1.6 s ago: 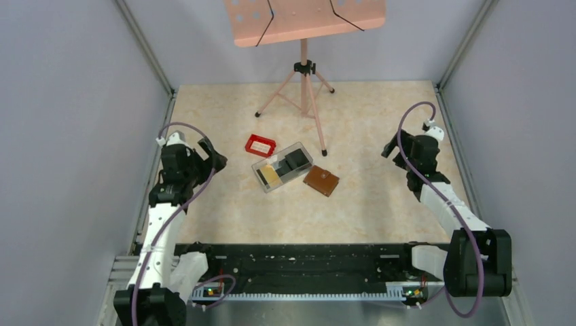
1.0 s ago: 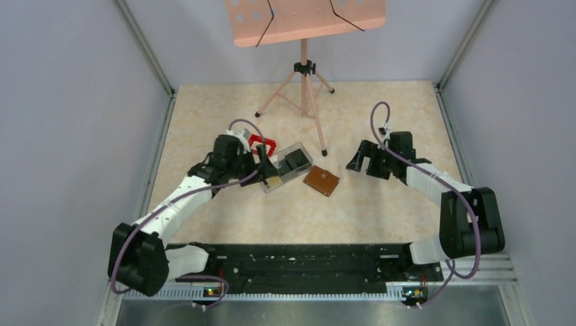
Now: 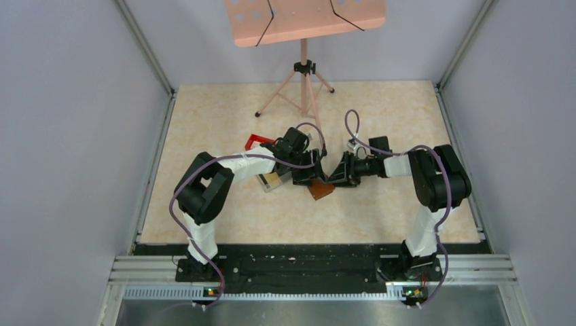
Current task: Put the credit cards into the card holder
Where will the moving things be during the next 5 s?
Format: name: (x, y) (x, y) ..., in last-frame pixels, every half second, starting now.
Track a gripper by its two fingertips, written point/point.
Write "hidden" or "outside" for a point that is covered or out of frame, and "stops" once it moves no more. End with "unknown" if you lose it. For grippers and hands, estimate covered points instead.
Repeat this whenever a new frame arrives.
brown leather card holder: (320, 187) (318, 188) (315, 189) (312, 190) (315, 175) (318, 159) (321, 144) (319, 130) (317, 133) (316, 159) (313, 159)
robot's left gripper: (312, 184)/(325, 181) (300, 190)/(314, 187) (304, 188)/(316, 184) (309, 185)/(319, 182) (294, 186)/(308, 182) (298, 178)/(311, 173) (302, 150)/(308, 144) (312, 141)/(313, 135) (315, 138)/(315, 138) (313, 163)/(313, 163) (309, 165)/(309, 164)
robot's right gripper: (326, 181)/(330, 185) (326, 182)/(331, 185) (320, 182)/(325, 185) (320, 185)/(321, 186) (324, 187)/(324, 187) (328, 173)/(328, 173) (331, 143)/(331, 143) (329, 129)/(330, 129) (329, 133)/(335, 140) (317, 150)/(335, 152) (315, 164)/(328, 164)

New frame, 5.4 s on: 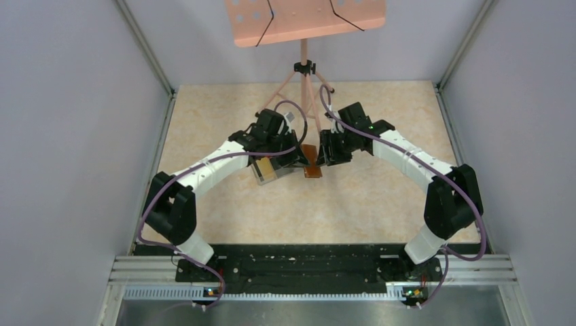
brown leather card holder: (311, 161) (312, 166) (311, 167) (311, 165) (312, 166) (313, 168) (317, 172) (313, 177) (310, 178) stops
robot's left gripper: (309, 165)/(309, 165) (310, 170)/(310, 170) (308, 171)/(308, 171) (309, 169)/(309, 169) (308, 170)/(308, 170) (311, 171)/(311, 171) (315, 176)/(315, 176) (310, 181)/(310, 181) stops
robot's right gripper: (318, 164)/(328, 163) (313, 162)/(328, 161) (329, 165)/(337, 163) (317, 165)/(332, 161) (311, 164)/(323, 162) (321, 173)/(327, 172) (331, 176)/(336, 176) (321, 174)/(335, 173) (312, 181)/(322, 180) stops

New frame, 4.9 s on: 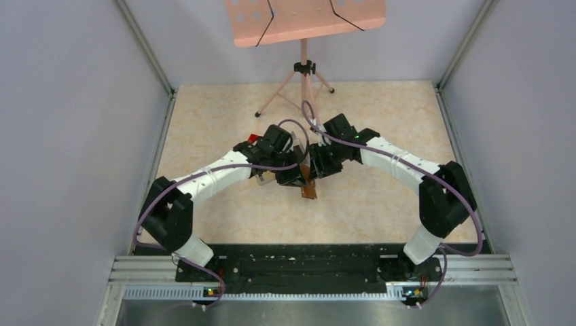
brown leather card holder: (308, 181) (310, 176) (315, 167) (312, 161) (312, 159) (311, 158) (310, 158) (310, 157) (305, 157) (301, 157) (299, 156)
robot's left gripper: (306, 184)/(306, 184) (307, 182)/(307, 182) (312, 171)/(312, 171) (309, 164)/(309, 164) (310, 162)/(310, 162) (299, 162)/(314, 157) (268, 124)/(289, 132) (290, 135)/(300, 155) (305, 133)/(313, 154) (310, 142)/(312, 147) (312, 138)/(312, 138)
robot's right gripper: (310, 179)/(318, 177) (312, 178)/(316, 177) (340, 172)/(345, 171) (323, 164)/(340, 163) (322, 160)/(327, 160) (321, 155)/(321, 155) (312, 134)/(312, 134) (311, 141)/(311, 141) (310, 143)/(310, 143) (311, 141)/(311, 141) (314, 141)/(320, 136)

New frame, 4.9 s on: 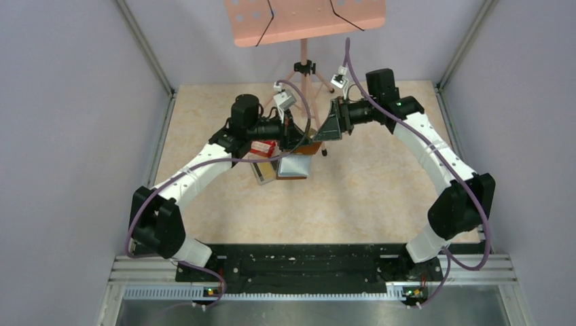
brown leather card holder: (298, 157) (302, 151) (307, 147) (314, 145) (317, 145) stops
robot's left gripper: (312, 141)/(312, 141) (317, 129)/(317, 129) (300, 119)/(314, 128) (274, 144)/(293, 147) (278, 150)/(295, 151) (286, 145)/(299, 146) (284, 150)/(297, 149) (289, 151)/(298, 151) (292, 146)/(301, 146) (291, 156)/(301, 156) (287, 155)/(298, 155)
robot's right gripper: (313, 139)/(318, 134) (315, 146)/(317, 144) (315, 140)/(315, 140) (325, 139)/(325, 139) (325, 139)/(325, 139) (326, 141)/(326, 141) stops

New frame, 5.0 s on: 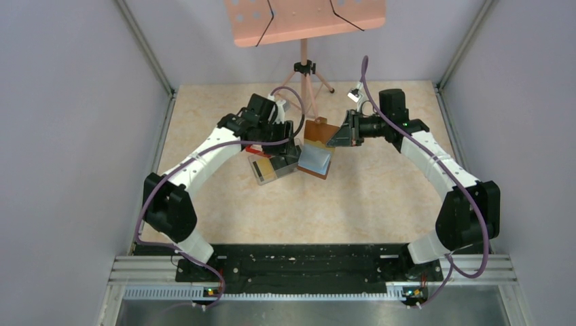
brown leather card holder: (319, 149) (319, 149) (320, 149) (320, 150) (322, 153) (323, 155) (318, 157) (316, 161) (316, 159) stops
robot's left gripper: (286, 155)/(297, 155) (295, 153)/(306, 153) (288, 154)/(298, 154) (306, 163)/(319, 169) (310, 156)/(323, 165) (299, 150)/(313, 159) (288, 136)/(307, 145) (286, 146)/(302, 148) (288, 147)/(302, 148) (282, 161)/(295, 162) (277, 167)/(292, 167)
robot's right gripper: (327, 143)/(327, 143) (327, 144)/(327, 144) (327, 144)/(327, 144) (329, 145)/(329, 145) (329, 147)/(329, 147) (329, 148)/(329, 148) (326, 151)/(326, 151) (324, 155)/(324, 155) (325, 154)/(325, 154) stops

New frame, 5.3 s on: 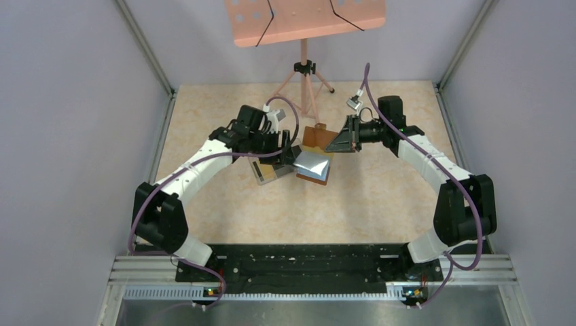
brown leather card holder: (318, 156) (316, 158) (314, 159) (308, 160) (303, 170) (307, 178) (322, 181) (344, 186) (346, 186) stops
robot's left gripper: (284, 164)/(297, 164) (296, 155)/(308, 156) (310, 144)/(314, 144) (309, 146)/(309, 146) (305, 158)/(305, 158) (306, 163)/(307, 163) (285, 147)/(298, 147) (286, 151)/(299, 147) (276, 150)/(289, 144) (279, 159)/(289, 153) (282, 160)/(290, 156)
robot's right gripper: (324, 149)/(324, 149) (324, 149)/(324, 149) (322, 154)/(322, 154) (322, 145)/(325, 148) (319, 149)/(324, 147) (310, 166)/(310, 166) (338, 168)/(338, 168) (354, 181)/(355, 182) (355, 178)/(370, 192) (340, 152)/(359, 158) (308, 150)/(322, 152)

